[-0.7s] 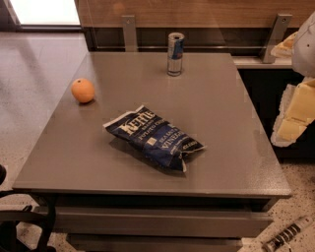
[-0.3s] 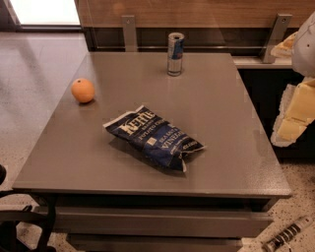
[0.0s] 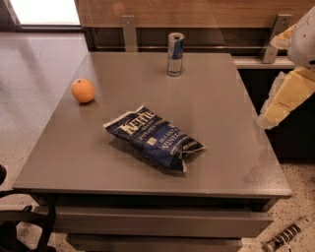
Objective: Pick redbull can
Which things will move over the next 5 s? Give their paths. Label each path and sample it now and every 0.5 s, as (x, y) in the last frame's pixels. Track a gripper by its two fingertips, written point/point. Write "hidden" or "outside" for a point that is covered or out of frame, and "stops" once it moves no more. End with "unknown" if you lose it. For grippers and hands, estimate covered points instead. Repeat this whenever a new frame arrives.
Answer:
robot gripper: (264, 125)/(272, 43) (238, 105)/(273, 47) (222, 84)/(272, 39) (214, 68)/(272, 29) (213, 63)/(272, 24) (210, 60)/(268, 21) (203, 54)/(256, 20) (197, 50)/(243, 20) (191, 47)/(234, 23) (187, 46)/(229, 25) (185, 48)/(225, 26)

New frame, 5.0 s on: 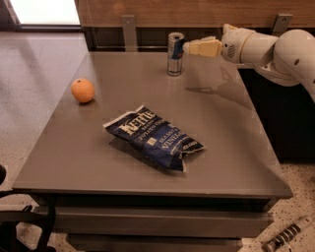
Red Bull can: (175, 54) (175, 54) (175, 54) (175, 54) (175, 54) (176, 53) (178, 51) (176, 51) (174, 49) (175, 41) (177, 32)
robot gripper: (185, 48)/(225, 26) (182, 52)/(219, 30) (178, 55)/(212, 33) (173, 58)/(206, 36) (169, 59)/(200, 37) (167, 56)/(193, 39) (171, 51)/(183, 44) (168, 51)/(181, 44) (167, 49)/(179, 42) (167, 41)/(180, 32) (169, 33)/(182, 22)

